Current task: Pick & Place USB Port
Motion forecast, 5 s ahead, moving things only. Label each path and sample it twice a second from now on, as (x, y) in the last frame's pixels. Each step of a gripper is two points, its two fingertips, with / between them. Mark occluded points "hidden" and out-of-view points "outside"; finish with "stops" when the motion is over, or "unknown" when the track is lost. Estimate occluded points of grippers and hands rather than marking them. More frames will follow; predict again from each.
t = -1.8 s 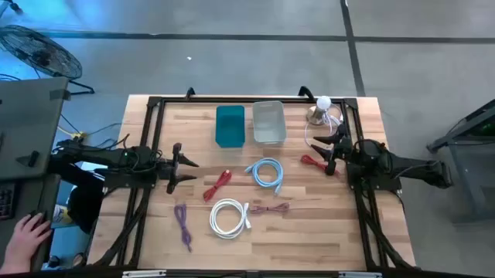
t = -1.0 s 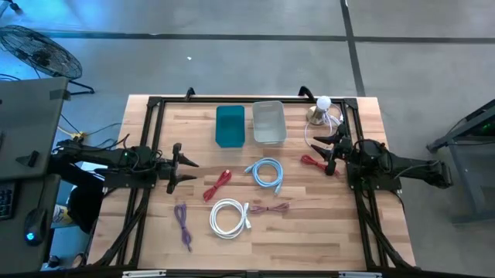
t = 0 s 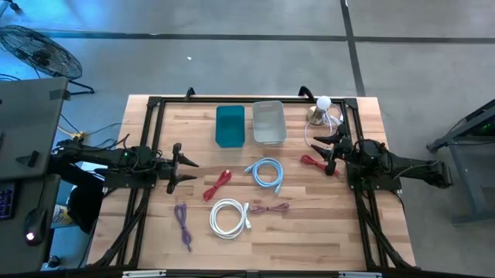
robot's left gripper: (199, 168)/(197, 178) (199, 168)/(197, 178) (199, 168)/(197, 178) (199, 168)/(197, 178) (199, 164)/(198, 175) (198, 155)/(199, 165) (196, 149)/(197, 159) stops
robot's right gripper: (311, 145)/(313, 139) (311, 145)/(313, 139) (311, 146)/(313, 139) (311, 145)/(313, 139) (311, 146)/(313, 140) (311, 147)/(313, 140) (310, 142)/(313, 136) (303, 138)/(305, 131) (299, 138)/(300, 130) (292, 149)/(292, 141) (283, 154)/(283, 146)

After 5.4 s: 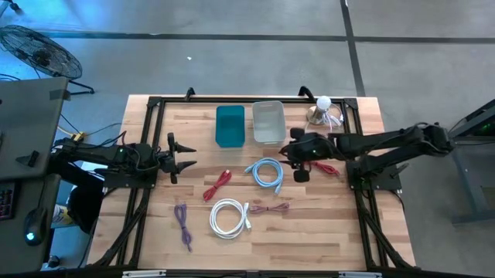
robot's right gripper: (280, 162)/(279, 154) (274, 166)/(274, 158) (271, 168)/(271, 157) (274, 181)/(274, 169) (271, 184)/(270, 173) (266, 186)/(264, 175) (268, 187)/(267, 176) (268, 188)/(267, 177) (266, 191)/(265, 180) (266, 188)/(265, 180) (264, 184)/(264, 182)

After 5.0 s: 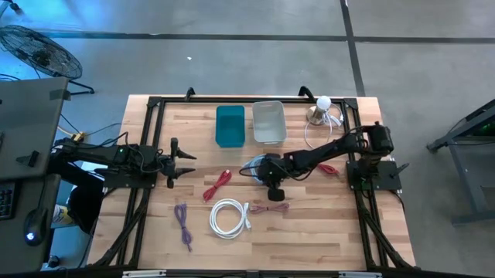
coiled light blue cable: (265, 170) (260, 163) (256, 157) (252, 155) (252, 156) (250, 157) (248, 158) stops
robot's left gripper: (196, 159)/(195, 169) (196, 159)/(195, 169) (197, 154)/(197, 165) (205, 153)/(206, 164) (205, 146)/(207, 158) (214, 155)/(214, 167) (228, 159)/(227, 171) (229, 159)/(228, 171) (236, 157)/(235, 169) stops
robot's right gripper: (264, 184)/(264, 182) (257, 176)/(257, 174) (254, 171)/(254, 170) (249, 172)/(249, 170) (250, 173)/(250, 171) (249, 175)/(248, 173) (248, 176)/(248, 174) (245, 174)/(244, 172) (244, 172)/(243, 170) stops

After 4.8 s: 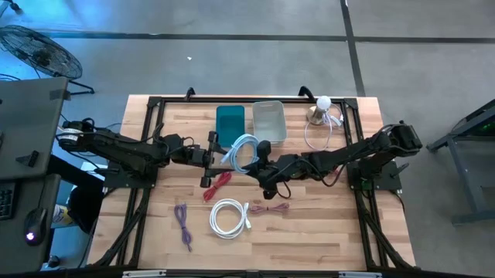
coiled light blue cable: (245, 154) (247, 155) (249, 154) (247, 146) (244, 138) (236, 129) (226, 112) (229, 114) (232, 119) (236, 123) (236, 122)
robot's left gripper: (237, 158)/(235, 170) (237, 164)/(237, 165) (237, 163)/(237, 163) (238, 162)/(238, 162) (238, 152)/(238, 152) (228, 138)/(228, 138) (220, 121)/(220, 121) (222, 122)/(222, 122) (224, 124)/(224, 125) (225, 124)/(225, 127) (226, 140)/(225, 142)
robot's right gripper: (243, 170)/(243, 169) (244, 170)/(243, 168) (244, 169)/(243, 166) (245, 169)/(245, 157) (252, 175)/(254, 162) (259, 179)/(260, 166) (260, 179)/(261, 167) (260, 178)/(261, 167) (260, 178)/(261, 167) (260, 179)/(261, 167) (266, 177)/(267, 165)

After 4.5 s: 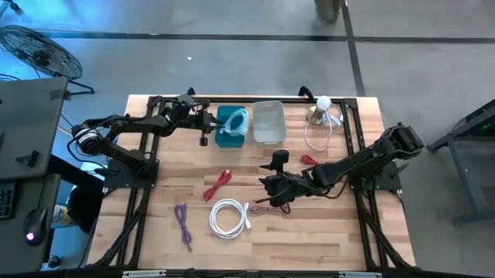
robot's left gripper: (225, 124)/(225, 127) (226, 140)/(225, 142) (226, 155)/(225, 158) (224, 167)/(222, 169) (217, 170)/(216, 172) (216, 173)/(213, 181) (217, 176)/(216, 185) (216, 177)/(216, 185) (216, 176)/(216, 184) (217, 181)/(218, 189) (219, 181)/(219, 190)
robot's right gripper: (260, 179)/(261, 167) (266, 177)/(267, 165) (290, 157)/(293, 144) (303, 164)/(304, 152) (299, 168)/(300, 156) (297, 172)/(297, 160) (295, 174)/(295, 162) stops

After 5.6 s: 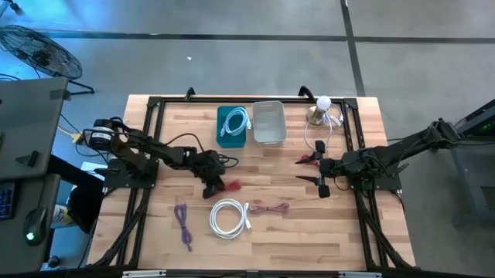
bundled red cable: (224, 188) (229, 187) (239, 178) (247, 168) (256, 165) (259, 164) stops
robot's left gripper: (222, 189)/(222, 191) (227, 187)/(227, 187) (238, 176)/(238, 176) (243, 166)/(243, 166) (252, 163)/(252, 163) (256, 162)/(256, 162) (256, 162)/(256, 162) (256, 162)/(256, 162) (255, 163)/(255, 163) (256, 166)/(256, 166) (255, 170)/(252, 175)
robot's right gripper: (296, 177)/(295, 165) (296, 177)/(295, 165) (296, 177)/(295, 165) (295, 176)/(295, 164) (295, 175)/(294, 162) (288, 177)/(287, 164) (282, 176)/(282, 163) (278, 177)/(278, 164) (265, 180)/(263, 168) (263, 171)/(263, 170) (263, 169)/(263, 169)

